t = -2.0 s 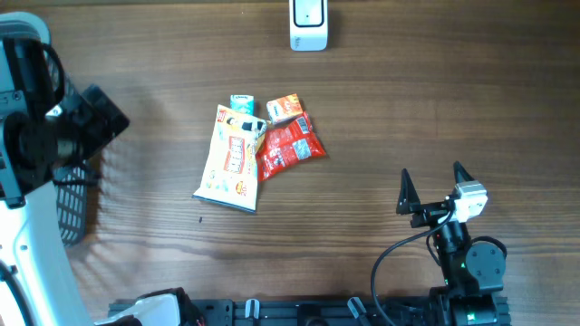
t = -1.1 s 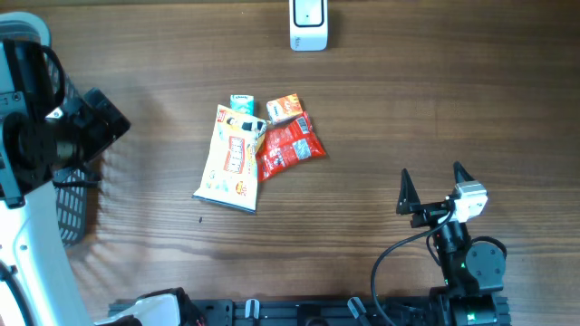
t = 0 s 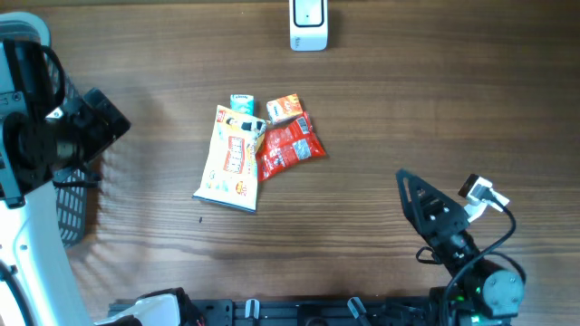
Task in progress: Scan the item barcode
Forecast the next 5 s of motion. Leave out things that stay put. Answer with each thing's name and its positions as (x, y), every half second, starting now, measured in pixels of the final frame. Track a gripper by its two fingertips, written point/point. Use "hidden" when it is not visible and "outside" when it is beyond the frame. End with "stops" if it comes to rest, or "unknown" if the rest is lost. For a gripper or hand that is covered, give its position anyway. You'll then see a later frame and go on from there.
large pale yellow wipes packet: (231, 159) (231, 159) (231, 159) (231, 159) (233, 160) (237, 161) (272, 178) (305, 194) stops
robot's right gripper: (411, 178)/(400, 171) (312, 141)/(340, 140) (248, 177)/(282, 174) (233, 185)/(270, 179) (225, 181)/(261, 176) (248, 175)/(248, 175) (280, 134)/(281, 134) (281, 152)/(316, 140) (253, 206)/(289, 188) (247, 217)/(280, 187) (264, 239)/(287, 203)

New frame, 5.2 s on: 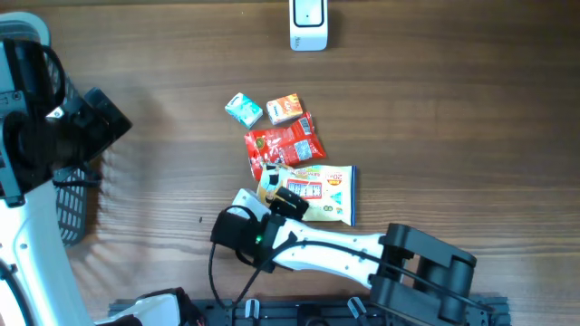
large pale yellow wipes packet: (307, 194) (322, 179) (318, 171) (310, 174) (310, 185) (325, 184) (325, 184) (325, 184) (320, 186) (321, 185) (344, 179)
red snack bag: (284, 147) (284, 143) (284, 143) (285, 138) (291, 128) (298, 120) stops
small orange tissue pack: (285, 109) (283, 107) (282, 106) (281, 104) (280, 100) stops
robot's right gripper: (272, 229)/(293, 194) (296, 182)/(304, 173) (299, 162)/(299, 161) (272, 165)/(273, 165) (319, 156)/(334, 154) (326, 143)/(369, 132) (326, 158)/(362, 157) (323, 180)/(357, 179) (325, 184)/(341, 186) (338, 191)/(339, 191) (374, 169)/(374, 170)

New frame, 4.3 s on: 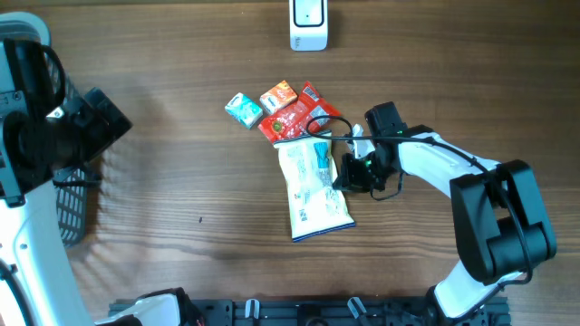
large pale yellow wipes packet: (314, 187) (337, 181) (360, 174) (351, 177) (342, 186) (340, 187) (338, 193) (347, 191) (398, 148) (383, 157) (351, 187)
robot's right gripper: (335, 187)/(336, 187) (359, 173)/(360, 173) (379, 168)/(380, 168) (372, 173)/(373, 173) (353, 174)/(372, 173) (335, 156)/(372, 151) (328, 164)/(348, 161) (345, 167)/(346, 167) (414, 124)/(415, 124) (359, 139)/(360, 139) (290, 170)/(336, 160)

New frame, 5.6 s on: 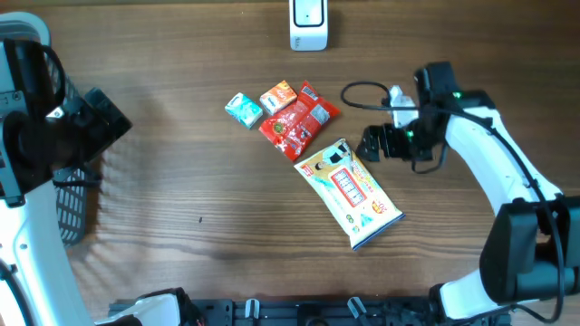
large pale yellow wipes packet: (349, 192) (346, 196) (330, 206) (322, 177) (319, 153) (336, 163) (342, 171) (335, 178) (322, 100) (299, 20) (330, 8)
robot's right gripper: (356, 155)/(391, 155) (341, 182)/(371, 186) (345, 195)/(348, 196) (345, 163)/(346, 163) (336, 130)/(337, 131) (362, 158)/(365, 159) (343, 170)/(377, 173) (347, 172)/(347, 172) (338, 98)/(339, 99) (307, 8)/(308, 8) outside

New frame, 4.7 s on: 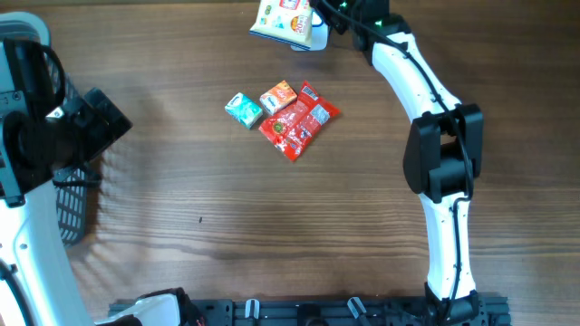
large pale yellow wipes packet: (290, 3) (356, 11) (546, 67) (551, 97) (552, 103) stops
red snack bag: (298, 120) (298, 120) (298, 120) (298, 120) (298, 120) (298, 120) (298, 123) (298, 124) (304, 132) (315, 153) (324, 169)
robot's right gripper: outside (371, 6)/(371, 7) (566, 78)/(566, 79) (571, 69)/outside (447, 21)/(465, 47) (302, 96)/(312, 95) (311, 119)/(312, 119) (319, 92)/(319, 92) (295, 117)/(295, 117) (312, 161)/(312, 161) (344, 110)/(365, 110)

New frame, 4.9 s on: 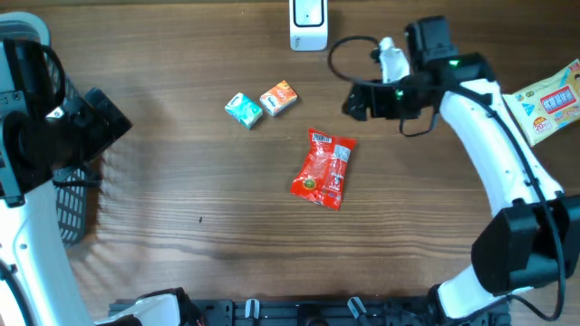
red snack bag: (324, 169) (324, 169) (324, 170) (324, 170) (324, 170) (322, 167) (325, 162) (337, 161) (348, 160) (367, 154) (370, 174)
robot's right gripper: (343, 109)/(375, 109) (331, 158)/(331, 158) (341, 137)/(345, 138) (326, 177)/(344, 179) (321, 170)/(356, 176) (326, 176)/(334, 179) (361, 155)/(361, 155) (347, 136)/(390, 139) (335, 159)/(371, 164) (359, 163)/(361, 163) (386, 154)/(396, 152)

